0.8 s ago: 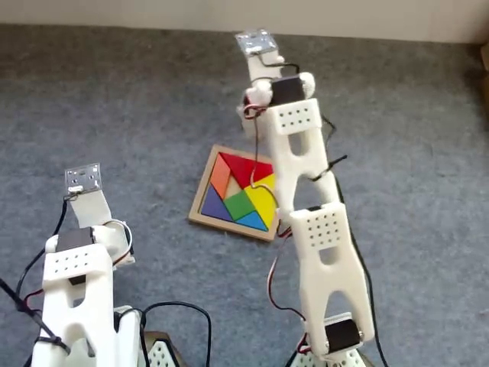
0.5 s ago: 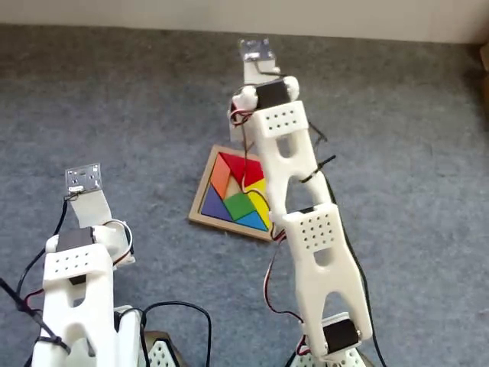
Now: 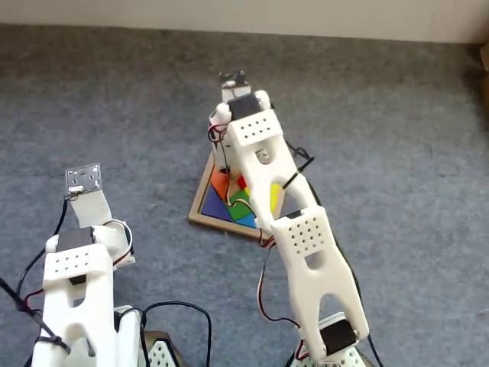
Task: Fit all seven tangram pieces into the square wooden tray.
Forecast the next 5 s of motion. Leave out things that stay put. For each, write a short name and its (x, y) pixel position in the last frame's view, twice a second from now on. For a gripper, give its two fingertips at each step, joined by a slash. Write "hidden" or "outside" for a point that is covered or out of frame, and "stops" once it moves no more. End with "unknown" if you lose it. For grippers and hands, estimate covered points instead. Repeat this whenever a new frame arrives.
right gripper: (230, 177)/(245, 175) (225, 180)/(240, 177) (227, 167)/(242, 164) (233, 175)/(248, 172) (234, 175)/(250, 171) (236, 177)/(252, 173) (237, 181)/(253, 176) (237, 186)/(250, 182) (237, 191)/(246, 188) (239, 189)/(247, 186) (241, 185)/(250, 182)

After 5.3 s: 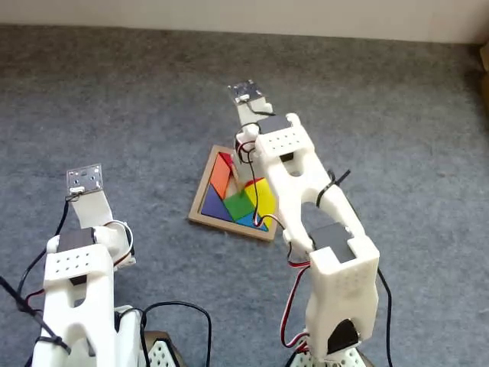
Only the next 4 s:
left gripper: (103, 253)/(112, 252) (103, 253)/(112, 252) (103, 253)/(112, 252) (104, 253)/(113, 251) (108, 251)/(117, 250) (112, 250)/(121, 249) (117, 247)/(127, 247) (122, 244)/(133, 245) (125, 242)/(136, 243)
right gripper: (244, 183)/(252, 180) (232, 191)/(240, 188) (234, 189)/(243, 186) (235, 192)/(243, 189) (248, 194)/(256, 190) (260, 195)/(269, 192) (277, 214)/(287, 211) (296, 237)/(306, 234) (306, 251)/(317, 248)

